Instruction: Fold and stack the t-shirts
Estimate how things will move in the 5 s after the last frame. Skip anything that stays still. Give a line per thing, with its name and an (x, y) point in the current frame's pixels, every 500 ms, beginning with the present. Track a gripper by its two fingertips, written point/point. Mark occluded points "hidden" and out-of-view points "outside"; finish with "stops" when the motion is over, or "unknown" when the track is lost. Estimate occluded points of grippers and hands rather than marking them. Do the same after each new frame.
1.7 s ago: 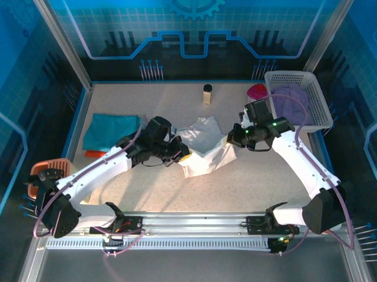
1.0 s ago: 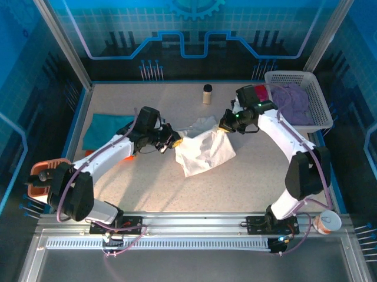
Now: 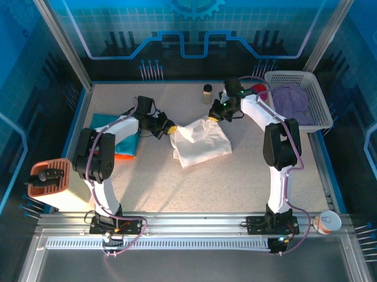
white t-shirt: (200, 142) (199, 141) (199, 140) (200, 141) (200, 144) (200, 153) stops
robot's left gripper: (175, 129)/(175, 129) (164, 133)/(169, 124) (187, 146)/(193, 139) (197, 160)/(202, 155) (195, 164)/(200, 160) (186, 175)/(192, 171) (191, 136)/(196, 132) (191, 138)/(196, 134) (181, 136)/(185, 131) (167, 136)/(171, 130) (157, 153)/(167, 148)
robot's right gripper: (209, 118)/(210, 118) (207, 114)/(221, 122) (211, 127)/(222, 136) (208, 137)/(218, 147) (211, 147)/(219, 156) (216, 163)/(226, 173) (212, 134)/(223, 143) (202, 128)/(211, 137) (201, 128)/(210, 136) (201, 128)/(210, 136) (204, 124)/(216, 131)

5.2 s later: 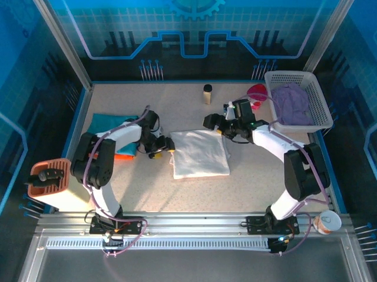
white t-shirt: (199, 154) (199, 153) (198, 152) (198, 151) (196, 150) (183, 145) (149, 131) (138, 130) (131, 129) (125, 129) (119, 129)
robot's left gripper: (162, 156)/(173, 151) (170, 157)/(182, 153) (173, 157)/(183, 153) (177, 157)/(183, 153) (182, 155)/(183, 154) (169, 140)/(170, 140) (144, 122)/(145, 123) (133, 118)/(134, 119) (122, 115)/(123, 115) (116, 119)/(117, 120) (107, 118)/(108, 119)
robot's right gripper: (204, 124)/(216, 131) (203, 146)/(216, 153) (201, 143)/(213, 151) (201, 142)/(212, 150) (202, 142)/(213, 151) (208, 138)/(220, 147) (212, 144)/(223, 152) stops

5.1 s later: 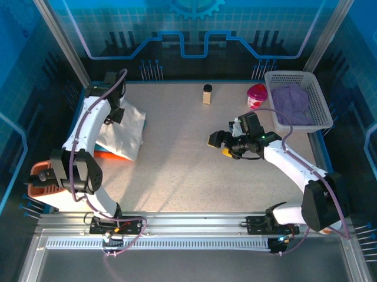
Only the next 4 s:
robot's left gripper: (107, 119)/(108, 119) (101, 122)/(102, 122) (79, 121)/(101, 125) (98, 113)/(122, 112) (114, 134)/(134, 132) (117, 131)/(137, 128) (119, 131)/(138, 129) stops
robot's right gripper: (209, 144)/(222, 152) (208, 145)/(220, 153) (207, 144)/(219, 152) (214, 138)/(230, 143) (246, 141)/(267, 142) (250, 145)/(272, 145) (247, 136)/(268, 135) (243, 133)/(263, 131) (242, 134)/(262, 130)

